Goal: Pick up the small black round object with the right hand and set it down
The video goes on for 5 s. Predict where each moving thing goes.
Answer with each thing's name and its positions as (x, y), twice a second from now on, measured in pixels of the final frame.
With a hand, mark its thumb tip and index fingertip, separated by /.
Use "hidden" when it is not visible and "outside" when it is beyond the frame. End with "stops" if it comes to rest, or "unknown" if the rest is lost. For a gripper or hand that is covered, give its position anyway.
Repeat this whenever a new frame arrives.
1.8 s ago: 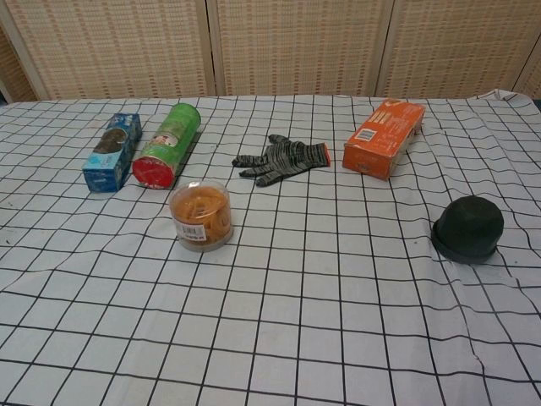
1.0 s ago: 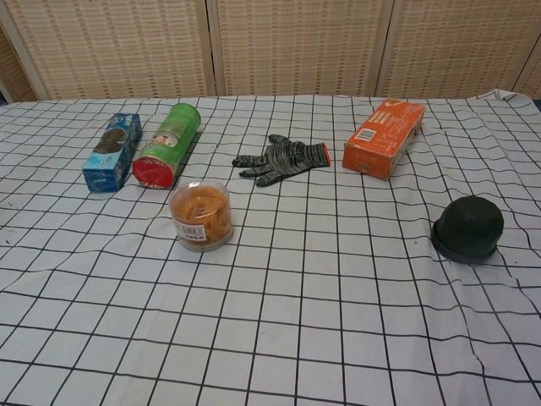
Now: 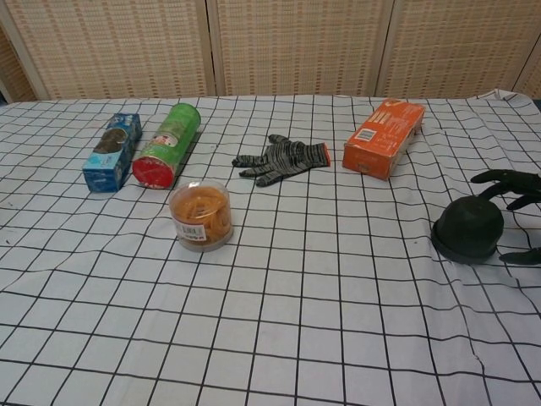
black dice cup cover: (469, 226) (469, 226) (467, 227) (473, 232) (493, 221) (513, 178) (539, 149) (539, 159) (526, 110) (531, 148) (516, 157)
black round dice tray: (464, 239) (464, 239) (462, 239) (468, 244) (485, 233) (506, 189) (537, 156) (539, 163) (518, 121) (525, 158) (510, 170)
right robot hand: (500, 258)/(471, 179) (483, 255)/(455, 184) (470, 265)/(440, 195) (475, 267)/(445, 216) (492, 257)/(463, 206) (515, 218)/(488, 160) (539, 185)/(522, 126) outside (533, 160)/(500, 84) (537, 192)/(506, 125) (516, 205)/(485, 141)

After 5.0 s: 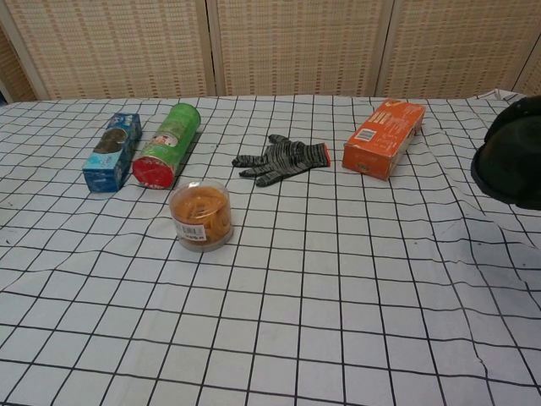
black dice cup cover: (516, 157) (539, 176) (520, 155) (516, 178) (526, 222) (527, 230) (522, 219) (522, 216) (526, 221) (535, 204) hidden
black round dice tray: (510, 170) (538, 184) (514, 167) (510, 190) (521, 233) (523, 247) (519, 245) (519, 244) (525, 251) (529, 255) (529, 255)
small white die: hidden hidden hidden hidden hidden (515, 253) (513, 252) (511, 251) (519, 257) (524, 261) (524, 261)
right robot hand: (516, 205)/(485, 141) (539, 213)/(517, 156) (518, 200)/(491, 137) (515, 222)/(486, 160) (529, 261)/(496, 203) (538, 269)/(500, 199) (539, 257)/(508, 178) (539, 251)/(517, 169) (539, 248)/(513, 184) outside outside

